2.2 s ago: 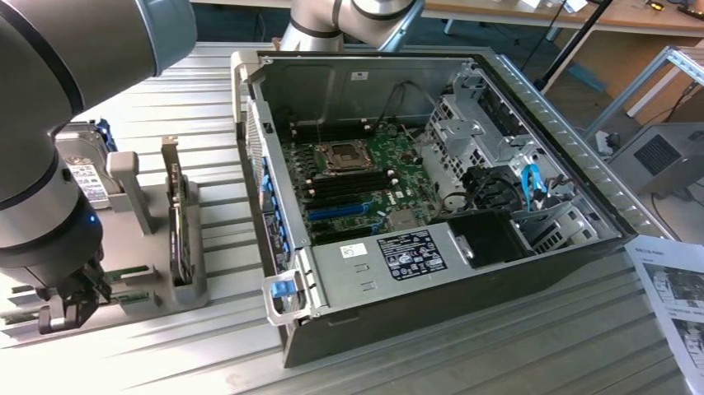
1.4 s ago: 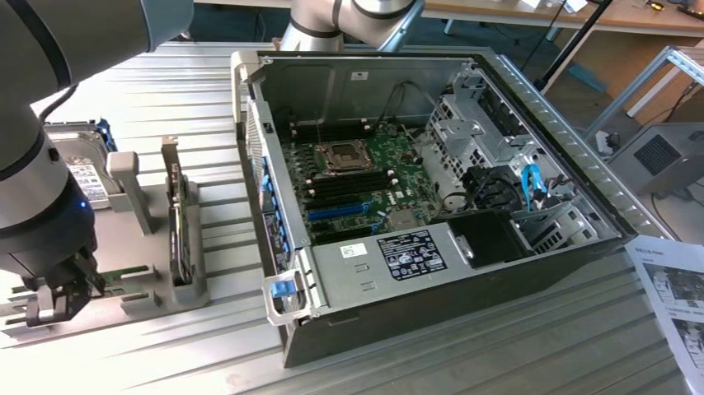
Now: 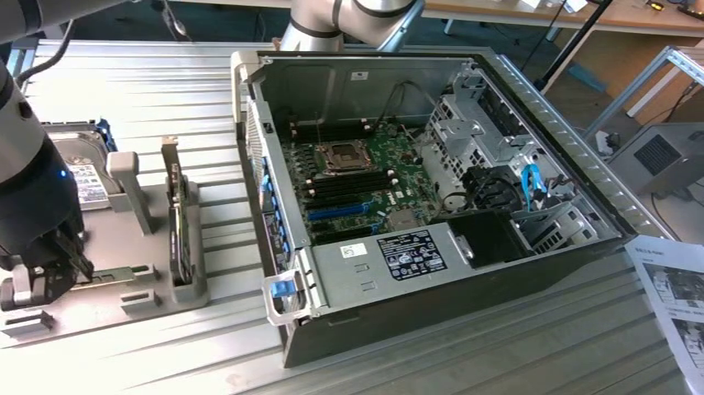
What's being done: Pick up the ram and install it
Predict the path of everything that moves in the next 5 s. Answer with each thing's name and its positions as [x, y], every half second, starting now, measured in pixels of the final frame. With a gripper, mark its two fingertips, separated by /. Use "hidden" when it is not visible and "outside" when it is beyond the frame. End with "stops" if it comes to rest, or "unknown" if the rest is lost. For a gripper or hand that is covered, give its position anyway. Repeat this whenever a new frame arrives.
green RAM stick: [55, 285] [50, 281] [46, 276] [42, 271] [36, 264] [30, 257] [23, 250] [17, 244] [11, 238] [6, 234] [4, 231]
gripper: [86, 281]/[86, 282] [82, 276]/[82, 278] [78, 271]/[78, 273] [72, 265]/[72, 267] [66, 258]/[66, 260] [61, 252]/[61, 254] [55, 245]/[55, 247] [49, 239]/[49, 241] [43, 231]/[43, 233] [39, 226]/[39, 228] [35, 222]/[34, 224]

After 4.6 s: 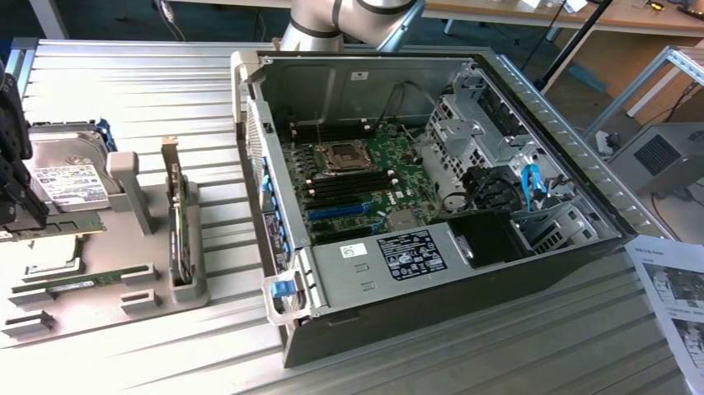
green RAM stick: [5, 233] [4, 231] [3, 229] [9, 228] [20, 227] [33, 224] [51, 222] [70, 220] [88, 218] [103, 215] [119, 213]
gripper: [38, 226]/[38, 228] [35, 222]/[34, 224] [35, 222]/[34, 224] [38, 221]/[38, 223] [53, 219]/[52, 221] [65, 217]/[64, 219] [83, 215]/[83, 217] [107, 211]/[107, 213] [125, 209]/[125, 211] [141, 207]/[141, 208] [155, 204]/[155, 206]

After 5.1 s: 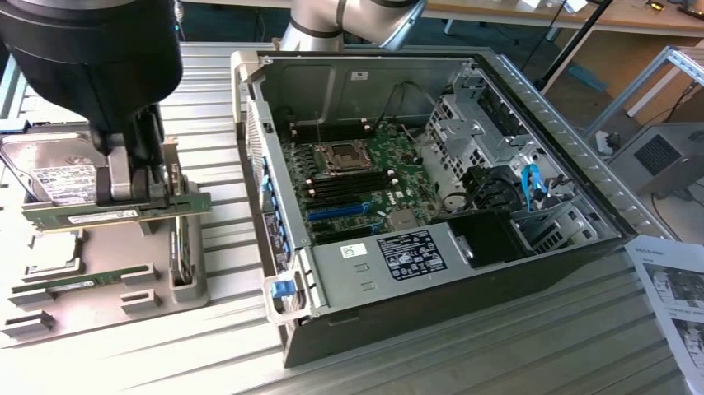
green RAM stick: [122, 213] [137, 211] [152, 208] [165, 206] [187, 204] [210, 201] [232, 198] [254, 195] [283, 192] [312, 188] [341, 184]
gripper: [158, 204]/[158, 206] [173, 202]/[174, 204] [187, 200]/[187, 202] [200, 198]/[200, 200] [212, 196]/[212, 198] [231, 194]/[232, 195] [258, 190]/[258, 192] [279, 187]/[280, 188] [314, 182]/[315, 183] [336, 179]/[337, 180] [364, 175]/[365, 176]

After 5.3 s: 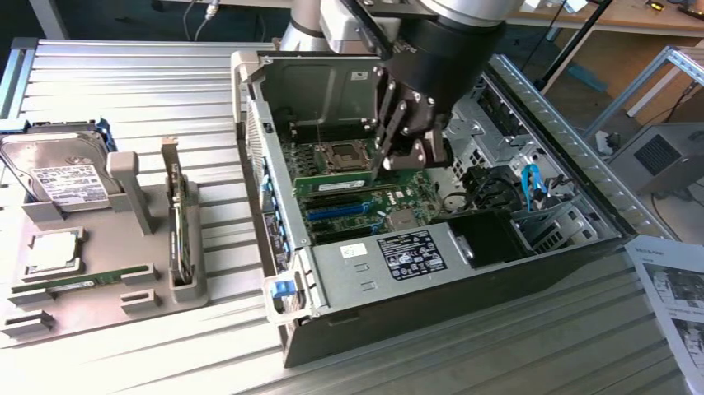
green RAM stick: [359, 182] [368, 180] [377, 179] [391, 177] [401, 175] [410, 173] [413, 172] [416, 172] [419, 171] [419, 168] [416, 163]
gripper: [380, 173]/[380, 174] [392, 171]/[392, 173] [402, 170]/[403, 171] [414, 168]/[415, 169] [424, 167]/[425, 168] [434, 165]/[435, 166] [444, 164]/[444, 165] [445, 164]/[446, 165] [445, 163]/[445, 164] [443, 161]/[444, 162] [441, 157]/[441, 158]

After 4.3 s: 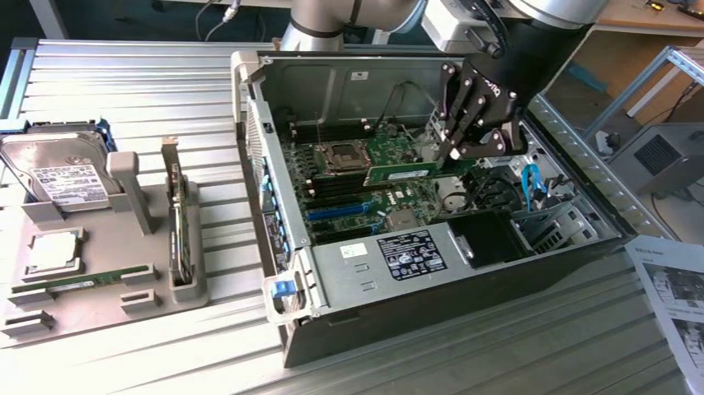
green RAM stick: [420, 170] [417, 165] [414, 160] [412, 154] [409, 149] [405, 142] [401, 135] [396, 128] [392, 120] [389, 116] [387, 114]
gripper: [444, 162]/[445, 163] [442, 159]/[443, 160] [439, 154]/[439, 155] [436, 149]/[436, 151] [431, 142]/[432, 143] [427, 135]/[427, 136] [422, 128]/[423, 129] [416, 118]/[417, 119] [413, 114]/[414, 115] [410, 109]/[411, 110] [408, 105]/[408, 106]

